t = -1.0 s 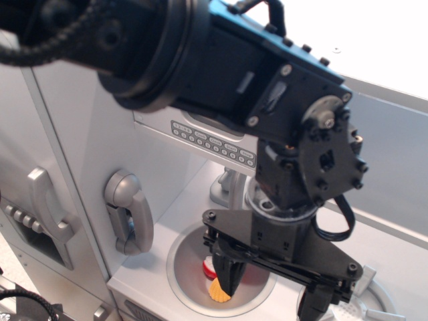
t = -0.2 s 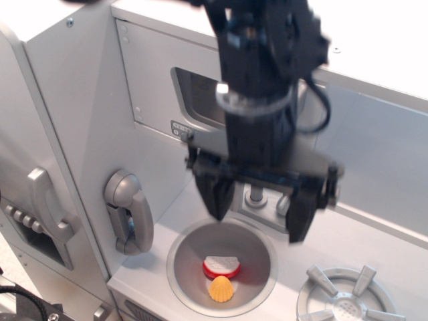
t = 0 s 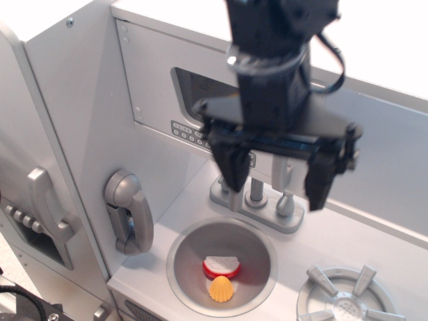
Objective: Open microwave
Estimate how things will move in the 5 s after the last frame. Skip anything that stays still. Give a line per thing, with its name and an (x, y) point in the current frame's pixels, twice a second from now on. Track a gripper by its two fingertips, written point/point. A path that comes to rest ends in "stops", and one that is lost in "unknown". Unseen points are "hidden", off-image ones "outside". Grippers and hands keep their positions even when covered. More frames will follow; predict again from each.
grey microwave door: (214, 108) (214, 108) (214, 108) (214, 108) (214, 108) (208, 118) (204, 123) (204, 123) (204, 123) (190, 131) (167, 142)
black robot gripper: (236, 193)/(314, 211) (263, 162)/(338, 175) (239, 140)/(308, 151) (257, 127)/(311, 137) (276, 127)/(301, 132) (242, 152)/(275, 161) (242, 165)/(287, 178) (295, 161)/(357, 176) (348, 158)/(427, 175) (275, 138)/(341, 157) (210, 149)/(271, 171)

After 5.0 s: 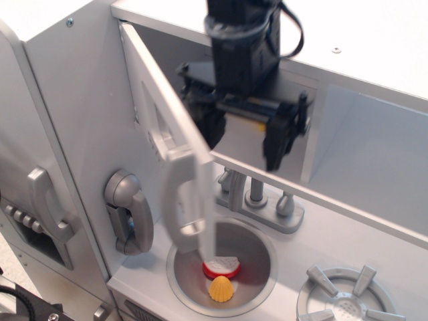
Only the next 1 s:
grey microwave door: (167, 142) (117, 152) (95, 152)
black robot gripper: (210, 149)/(271, 171) (130, 168)/(186, 196) (88, 169)/(143, 198)

